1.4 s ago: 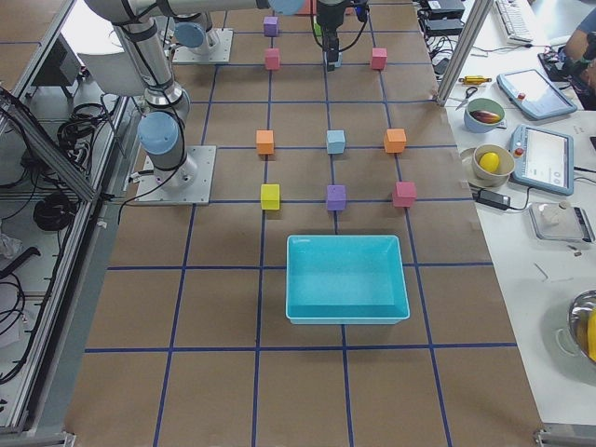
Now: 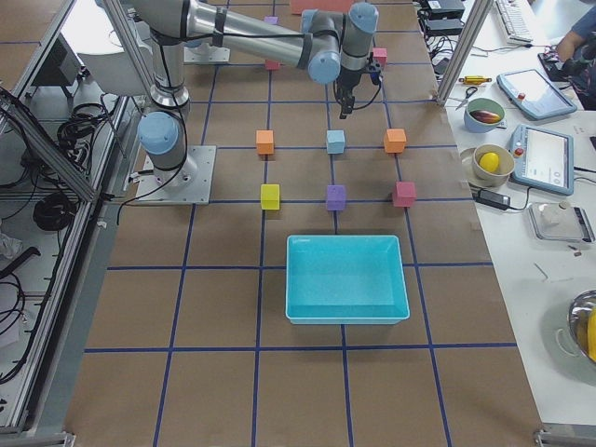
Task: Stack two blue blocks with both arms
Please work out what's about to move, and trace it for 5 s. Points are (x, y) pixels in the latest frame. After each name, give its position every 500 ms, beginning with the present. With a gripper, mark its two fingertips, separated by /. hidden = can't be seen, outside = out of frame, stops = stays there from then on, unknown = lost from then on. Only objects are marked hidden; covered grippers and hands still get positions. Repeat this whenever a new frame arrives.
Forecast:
light blue block: (335, 142) (335, 142) (338, 129) (343, 108) (340, 103) (336, 100) (332, 97) stops
light blue block: hidden (333, 57) hidden hidden hidden hidden (333, 57) (337, 63) (342, 68) (340, 73) (337, 78)
right gripper: (343, 118)/(346, 108) (337, 141)/(339, 130) (336, 138)/(339, 128) (339, 116)/(344, 106) (341, 102)/(345, 92) (342, 89)/(346, 79) (344, 76)/(346, 66) (336, 79)/(338, 68) (328, 81)/(330, 70) stops
left gripper: outside outside outside (337, 31)/(337, 22) (336, 40)/(336, 32) (334, 51)/(335, 42) (332, 61)/(333, 53) (337, 67)/(337, 58) (341, 72)/(342, 64) (340, 77)/(340, 68) (337, 83)/(337, 73)

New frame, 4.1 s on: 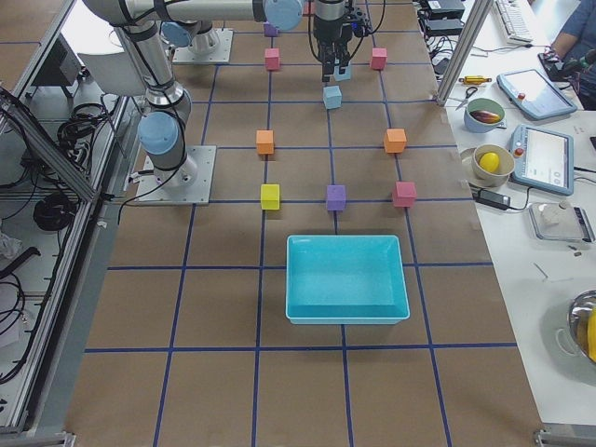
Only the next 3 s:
light blue block: (343, 70) (339, 74) (336, 79) (333, 83) stops
left gripper: (343, 74)/(343, 65) (339, 79)/(339, 70) (336, 84)/(336, 74) (334, 86)/(334, 75) (335, 65)/(335, 55) (336, 53)/(336, 44) outside

